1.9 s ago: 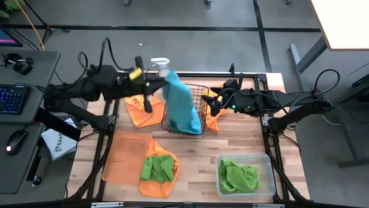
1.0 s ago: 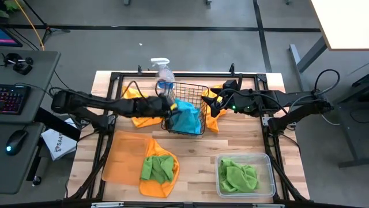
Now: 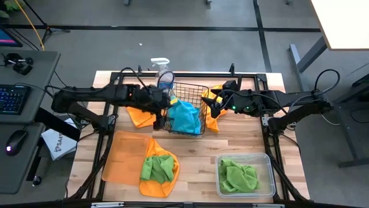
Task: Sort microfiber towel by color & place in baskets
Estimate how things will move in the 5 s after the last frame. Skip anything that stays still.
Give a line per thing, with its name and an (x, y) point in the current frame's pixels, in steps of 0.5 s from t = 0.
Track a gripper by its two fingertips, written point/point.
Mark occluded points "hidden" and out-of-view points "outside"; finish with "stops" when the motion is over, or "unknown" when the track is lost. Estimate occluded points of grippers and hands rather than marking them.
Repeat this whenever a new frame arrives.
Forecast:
green towel: (158, 169) (158, 169) (158, 169) (167, 155) (191, 132) (215, 139) (235, 166) (238, 177) (237, 178) (237, 176) (237, 174)
robot's left gripper: (172, 108)/(173, 120) (163, 156)/(157, 169) (165, 162)/(159, 172) (166, 159)/(166, 159) (184, 116)/(184, 116) (217, 131)/(217, 131) (236, 165)/(236, 165) (239, 173)/(237, 177) (236, 168)/(232, 180) (231, 164)/(228, 174) (234, 158)/(230, 170)
robot's right gripper: (203, 98)/(211, 91) (204, 100)/(213, 93) (207, 101)/(215, 94) (205, 103)/(214, 95) (207, 98)/(211, 89) (227, 88)/(229, 78) (223, 92)/(226, 83) (223, 91)/(226, 84) (223, 93)/(226, 85) (225, 97)/(227, 90) (233, 148)/(236, 141)

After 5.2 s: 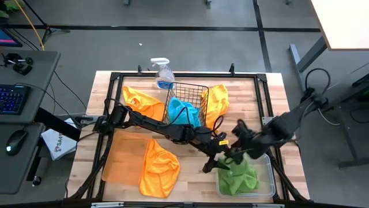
orange towel: (143, 107) (143, 107) (143, 107) (143, 107) (143, 107) (143, 107) (143, 107) (143, 107) (144, 106) (145, 107) (138, 122)
robot's left gripper: (234, 157)/(230, 170) (224, 150)/(219, 162) (199, 125)/(197, 137) (181, 105)/(179, 116) (172, 99)/(169, 111) (171, 104)/(167, 116) (150, 99)/(156, 106) (141, 103)/(148, 109) (143, 109)/(146, 112) (146, 96)/(146, 96) (129, 127)/(129, 127)
robot's right gripper: (225, 154)/(231, 146) (226, 169)/(234, 160) (238, 182)/(249, 177) (225, 182)/(237, 181) (232, 179)/(244, 177) (238, 171)/(250, 166) (224, 142)/(235, 136) (228, 107)/(239, 100) (233, 99)/(244, 92) (235, 93)/(246, 86) (234, 90)/(246, 85)

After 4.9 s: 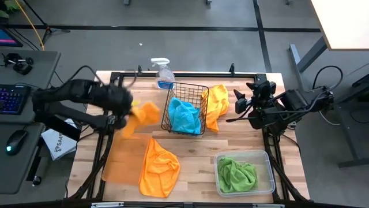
orange towel: (141, 117) (131, 137) (126, 151) (130, 152) stops
robot's left gripper: (136, 113)/(136, 113) (121, 146)/(121, 146) (127, 153)/(127, 153) (126, 146)/(125, 153) (148, 123)/(150, 133) (161, 73)/(165, 83) (155, 59)/(159, 69) (156, 75)/(160, 83) (152, 80)/(156, 87) (152, 73)/(156, 81) (143, 64)/(149, 70)
robot's right gripper: (234, 90)/(246, 84) (233, 90)/(245, 86) (231, 91)/(242, 87) (229, 100)/(240, 93) (231, 97)/(242, 91) (224, 90)/(235, 88) (215, 110)/(225, 111) (211, 85)/(220, 85) (212, 64)/(221, 60) (219, 65)/(230, 64) (218, 94)/(228, 89)

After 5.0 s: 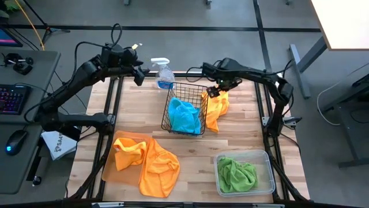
orange towel: (215, 106) (215, 106) (215, 106) (215, 106) (215, 107) (219, 102) (227, 92) (212, 105) (197, 117) (192, 119) (164, 128)
robot's left gripper: (143, 64)/(149, 70) (142, 64)/(148, 71) (146, 62)/(152, 68) (147, 61)/(153, 67) (148, 58)/(153, 64) (153, 56)/(156, 62) (168, 66)/(169, 76) (193, 90)/(194, 103) (198, 100)/(198, 113) (197, 114)/(195, 119) (164, 121)/(164, 121)
robot's right gripper: (218, 94)/(228, 89) (219, 81)/(230, 79) (219, 91)/(229, 91) (221, 102)/(231, 104) (218, 106)/(226, 109) (227, 108)/(227, 108) (229, 87)/(229, 87) (221, 92)/(221, 92) (203, 109)/(203, 109) (200, 106)/(200, 106) (208, 101)/(209, 91)

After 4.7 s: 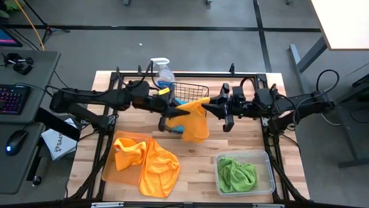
orange towel: (191, 118) (146, 134) (114, 146) (121, 159) (122, 163) stops
orange towel: (159, 170) (159, 170) (159, 170) (159, 170) (159, 170) (159, 170) (159, 170) (161, 167) (159, 158) (130, 145) (127, 151)
robot's left gripper: (190, 113)/(190, 113) (146, 132)/(146, 132) (121, 145)/(121, 145) (130, 156)/(130, 156) (132, 154)/(133, 156) (128, 149)/(129, 158) (158, 155)/(155, 164) (161, 158)/(159, 166) (162, 152)/(161, 152) (119, 136)/(119, 136) (118, 153)/(118, 153)
robot's right gripper: (202, 104)/(202, 101) (211, 102)/(212, 89) (210, 102)/(211, 89) (208, 101)/(212, 89) (208, 101)/(212, 89) (208, 101)/(212, 89) (209, 101)/(212, 90) (208, 103)/(211, 92) (208, 104)/(211, 93) stops

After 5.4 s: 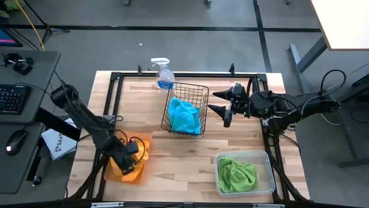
robot's left gripper: (129, 160)/(129, 161) (128, 160)/(130, 166) (135, 142)/(137, 148) (150, 101)/(150, 102) (146, 106)/(146, 106) stops
robot's right gripper: (208, 105)/(213, 94) (208, 105)/(213, 94) (208, 105)/(213, 94) (210, 95)/(214, 89) (218, 109)/(218, 108) (221, 122)/(221, 122) (230, 112)/(230, 111) (230, 118)/(230, 118) (228, 123)/(228, 123) stops

